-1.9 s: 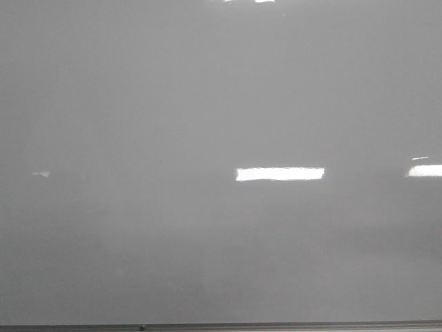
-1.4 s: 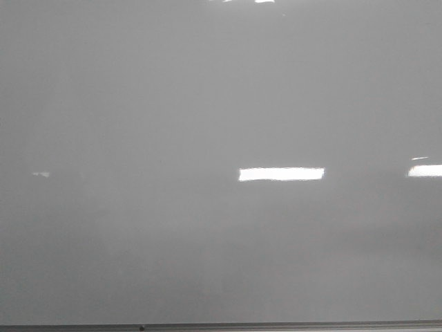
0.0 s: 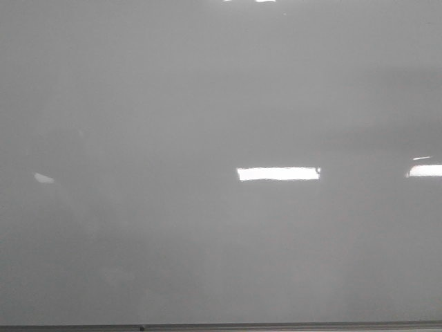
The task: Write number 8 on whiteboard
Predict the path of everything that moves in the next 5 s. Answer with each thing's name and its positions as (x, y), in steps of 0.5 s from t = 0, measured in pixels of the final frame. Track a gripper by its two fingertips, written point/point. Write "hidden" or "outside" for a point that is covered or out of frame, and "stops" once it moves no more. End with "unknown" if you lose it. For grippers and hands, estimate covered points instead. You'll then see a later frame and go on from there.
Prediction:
black whiteboard marker with taped red piece: hidden hidden hidden hidden hidden hidden hidden (131, 84) (135, 82) (144, 74) (188, 80)
robot's left gripper: outside outside outside outside outside outside (31, 98)/(37, 102) (90, 151)/(89, 164) (91, 153)/(90, 166) (112, 133)/(113, 145) (91, 118)/(98, 150)
robot's right gripper: outside outside outside outside outside outside outside (265, 2)/(282, 1) (141, 52)/(173, 47) (132, 61)/(146, 58) (186, 71)/(196, 69)

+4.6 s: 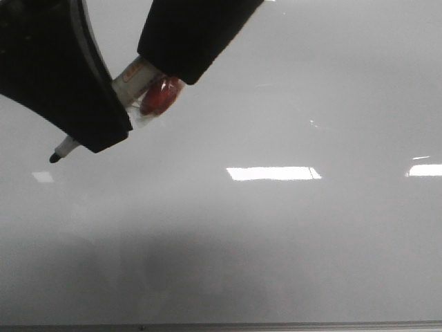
black whiteboard marker with taped red piece: (147, 71) (203, 83) (248, 80) (224, 55) (226, 92) (227, 130) (188, 152) (177, 139) (199, 91) (153, 76) hidden
robot's left gripper: (114, 130)/(114, 142) (51, 113)/(55, 142) outside outside outside outside outside outside outside outside outside
robot's right gripper: (131, 59)/(146, 57) (227, 78)/(235, 75) (245, 60)/(259, 62) (203, 41)/(217, 44) (177, 65)/(190, 67) (220, 116)/(232, 117) (181, 181)/(194, 179) (173, 134)/(187, 133) (205, 82)/(218, 83) (149, 69)/(162, 67) (71, 89)/(79, 77)

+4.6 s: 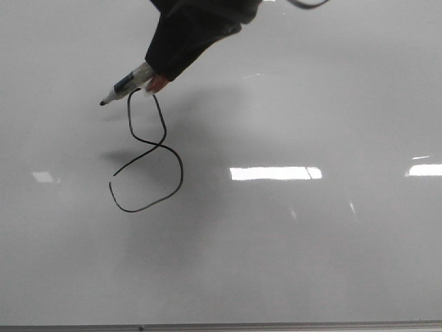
black whiteboard marker with taped red piece: (152, 68) hidden hidden hidden hidden (0, 86) hidden hidden hidden hidden hidden
robot's right gripper: (147, 62)/(159, 59) (44, 88)/(54, 74) outside outside outside outside outside outside stops

